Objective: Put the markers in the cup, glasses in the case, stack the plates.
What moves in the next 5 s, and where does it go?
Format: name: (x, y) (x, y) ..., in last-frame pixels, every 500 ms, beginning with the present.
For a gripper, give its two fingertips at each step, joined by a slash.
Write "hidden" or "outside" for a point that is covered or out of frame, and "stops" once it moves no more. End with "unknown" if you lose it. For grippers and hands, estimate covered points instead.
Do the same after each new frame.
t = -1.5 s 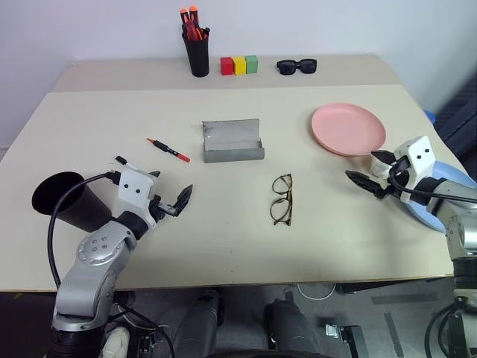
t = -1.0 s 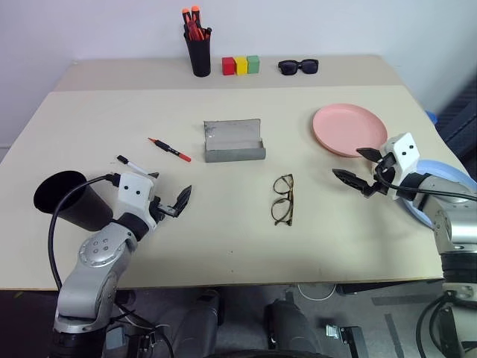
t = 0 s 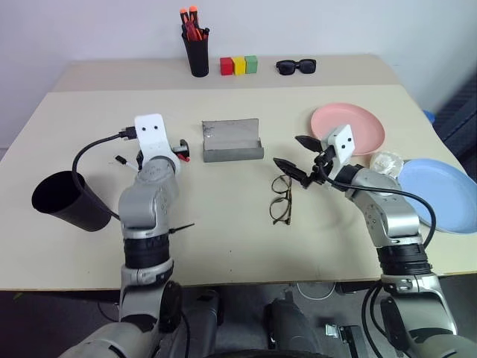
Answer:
red and black marker: (169, 150) hidden hidden (140, 61) (16, 86) (6, 145) (21, 160) (48, 176) (72, 186) stops
left gripper: (148, 142)/(183, 140) (154, 143)/(178, 144) (160, 145)/(173, 148) (139, 60)/(143, 60) (20, 97)/(26, 95) (5, 146)/(11, 143) (23, 165)/(29, 162) (35, 172)/(47, 166) (24, 159)/(64, 144) (101, 165)/(135, 149) (121, 169)/(145, 159)
right gripper: (273, 158)/(294, 136) (261, 167)/(282, 143) (250, 175)/(270, 149) (239, 177)/(257, 150) (208, 192)/(218, 153) (190, 215)/(195, 172) (191, 212)/(199, 172) (190, 212)/(198, 171) (189, 207)/(198, 168) (189, 187)/(202, 152) (195, 190)/(209, 155)

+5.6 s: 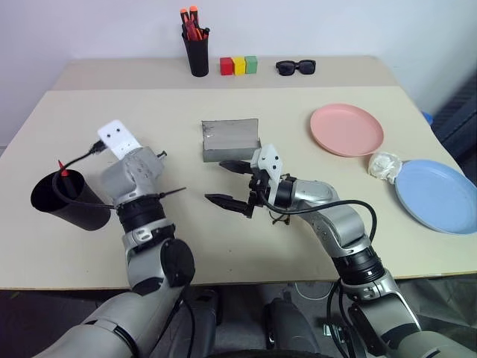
white marker with black cap: hidden (62, 45) (30, 105) (18, 164) (45, 183) (81, 192) stops
gray glasses case: (233, 141) (233, 141) (233, 141) (233, 141) (233, 141) (233, 141) (233, 141) (232, 142) (228, 151) (224, 172) (225, 189)
left gripper: (130, 164)/(136, 162) (72, 67)/(78, 65) (37, 122)/(45, 118) (22, 172)/(29, 168) (14, 183)/(36, 174) (40, 173)/(80, 160) (192, 132)/(222, 143) (225, 141)/(238, 160) (223, 163)/(228, 171) (218, 187)/(222, 193) (223, 191)/(227, 205)
right gripper: (204, 195)/(218, 163) (202, 195)/(214, 161) (198, 194)/(209, 160) (195, 193)/(208, 159) (195, 192)/(207, 159) (197, 190)/(210, 157) (221, 183)/(236, 151) (273, 187)/(290, 156) (278, 189)/(296, 158) (279, 190)/(298, 163) (281, 195)/(301, 177)

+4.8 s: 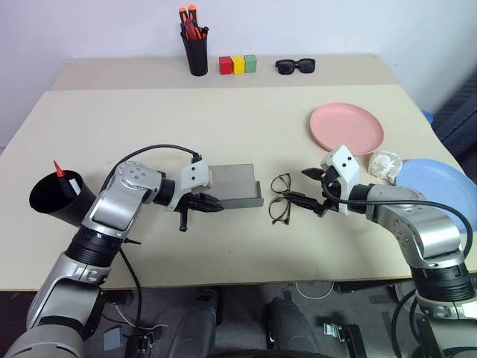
gray glasses case: (224, 188) (225, 191) (225, 191) (225, 191) (225, 191) (226, 192) (226, 192) (228, 192) (227, 193) (226, 194) (228, 199)
tortoiseshell eyeglasses: (282, 199) (282, 199) (282, 199) (281, 197) (281, 172) (231, 186) (227, 198) (230, 200) (229, 200) (228, 201) hidden
left gripper: (220, 201)/(224, 208) (227, 177)/(232, 201) (212, 201)/(223, 225) (203, 207)/(216, 227) (198, 212)/(212, 232) (186, 217)/(203, 236) (180, 215)/(199, 233) (186, 178)/(193, 183) (197, 166)/(200, 168) (209, 163)/(211, 165) (217, 170)/(220, 173)
right gripper: (282, 194)/(301, 172) (280, 195)/(300, 184) (274, 190)/(287, 193) (284, 194)/(287, 196) (284, 173)/(287, 171) (232, 185)/(235, 183) (231, 197)/(232, 190) (235, 195)/(235, 175) (253, 193)/(257, 172) (274, 193)/(283, 174) (285, 172)/(297, 156)

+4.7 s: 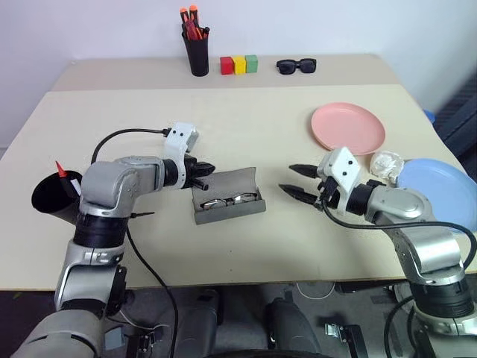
gray glasses case: (227, 196) (229, 202) (231, 206) stops
pink plate: (348, 129) (348, 129) (348, 129) (347, 126) (352, 123) (396, 157) (440, 190) (442, 194) (446, 196) (447, 198) (443, 195)
crumpled white paper: (386, 166) (386, 166) (386, 166) hidden (386, 166) (386, 166) (386, 166) (386, 166) (411, 162) (443, 163) (440, 191)
left gripper: (213, 166)/(215, 169) (220, 172)/(223, 175) (230, 180)/(233, 183) (249, 190)/(251, 194) (254, 189)/(256, 193) (267, 197)/(269, 201) (280, 204)/(282, 208) (276, 200)/(277, 204) (276, 199)/(278, 202) (275, 195)/(277, 199) (242, 180)/(245, 183)
right gripper: (278, 184)/(288, 166) (290, 164)/(302, 149) (304, 148)/(319, 135) (327, 144)/(343, 135) (343, 142)/(348, 138) (384, 165)/(390, 160) (425, 188)/(432, 182) (381, 169)/(404, 155) (402, 162)/(421, 153) (429, 159)/(447, 150) (380, 167)/(408, 151)

